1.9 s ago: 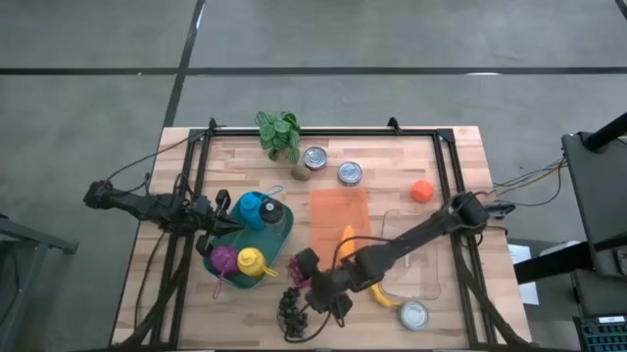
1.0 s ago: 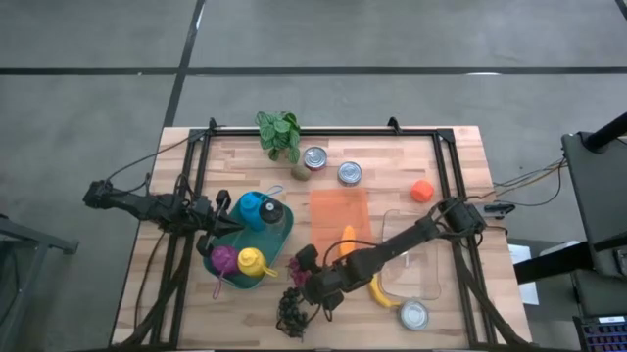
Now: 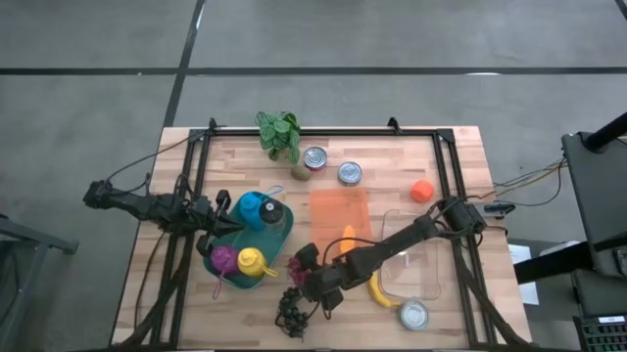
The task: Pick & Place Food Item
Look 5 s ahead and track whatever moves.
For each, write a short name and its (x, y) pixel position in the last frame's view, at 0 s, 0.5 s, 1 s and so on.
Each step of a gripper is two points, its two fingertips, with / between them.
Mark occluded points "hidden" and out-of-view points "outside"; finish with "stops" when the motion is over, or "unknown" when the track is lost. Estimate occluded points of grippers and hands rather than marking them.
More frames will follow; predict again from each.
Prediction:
robot's right gripper: (306, 285)/(299, 270) (304, 281)/(300, 273) (303, 278)/(302, 276) (302, 278)/(302, 276) (303, 276)/(303, 275) (302, 273)/(302, 271) (304, 271)/(303, 270) (304, 293)/(303, 285) (303, 300)/(306, 285) (301, 303)/(311, 286) (296, 292)/(309, 279)

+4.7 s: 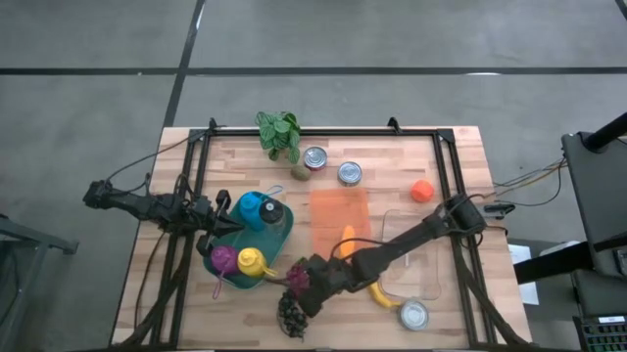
robot's right gripper: (299, 298)/(312, 284) (295, 290)/(309, 277) (300, 290)/(314, 275) (299, 298)/(317, 290) (292, 294)/(311, 286) (290, 288)/(309, 281) stops

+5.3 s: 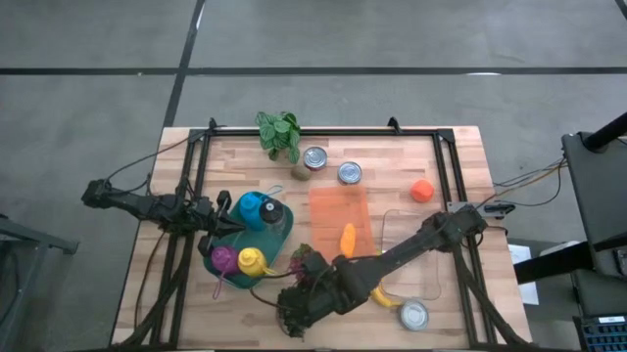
purple grape bunch: (304, 266) (321, 240) (329, 223) (332, 219) (334, 229) (337, 236) (340, 240) stops
yellow-orange oblong fruit: (348, 242) (348, 242) hidden (348, 242) (348, 242) (354, 242) (360, 242) stops
robot's right gripper: (302, 281)/(310, 276) (328, 254)/(337, 248) (337, 238)/(343, 229) (338, 234)/(342, 225) (344, 245)/(345, 236) (341, 239)/(342, 230) (339, 243)/(342, 226) (336, 236)/(339, 218) (343, 234)/(344, 215) (346, 238)/(348, 218) (336, 253)/(346, 235)

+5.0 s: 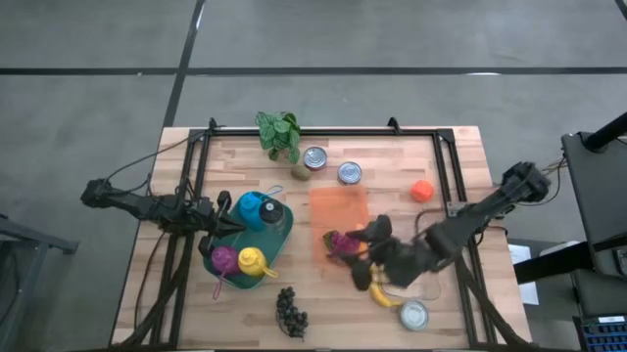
robot's right gripper: (336, 253)/(346, 235) (310, 290)/(326, 276) (310, 323)/(326, 310) (299, 332)/(313, 315) (292, 335)/(305, 317) (291, 329)/(304, 311) (286, 332)/(297, 314) (289, 331)/(300, 313) (291, 331)/(302, 314) (293, 328)/(300, 317) (291, 327)/(295, 321)

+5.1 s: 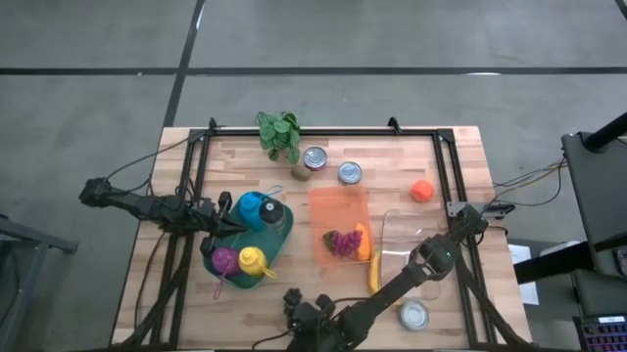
black grape bunch: (296, 311) (292, 316) (298, 303) (316, 274) (332, 244) (334, 220) (330, 196) (333, 186) (340, 193) (348, 202) (348, 210)
robot's right gripper: (291, 326)/(294, 321) (284, 326)/(287, 321) (291, 313)/(294, 307) (308, 286)/(312, 281) (323, 251)/(327, 247) (325, 228)/(329, 225) (325, 211)/(329, 206) (329, 199)/(330, 193) (340, 208)/(341, 203) (344, 217)/(346, 213) (341, 219)/(346, 212)

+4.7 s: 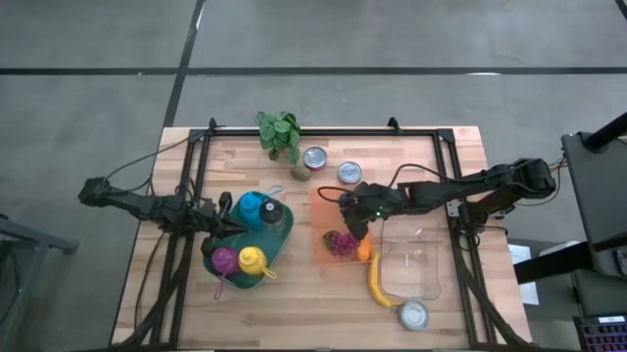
black grape bunch: (351, 206) (346, 213) (342, 220) stops
robot's right gripper: (343, 216)/(345, 212) (340, 220)/(346, 211) (338, 220)/(345, 209) (336, 215)/(342, 204) (363, 195)/(374, 185) (394, 180)/(415, 178) (409, 182)/(429, 191) (416, 186)/(434, 198) (415, 182)/(432, 195) (413, 189)/(431, 199) (410, 192)/(429, 201)

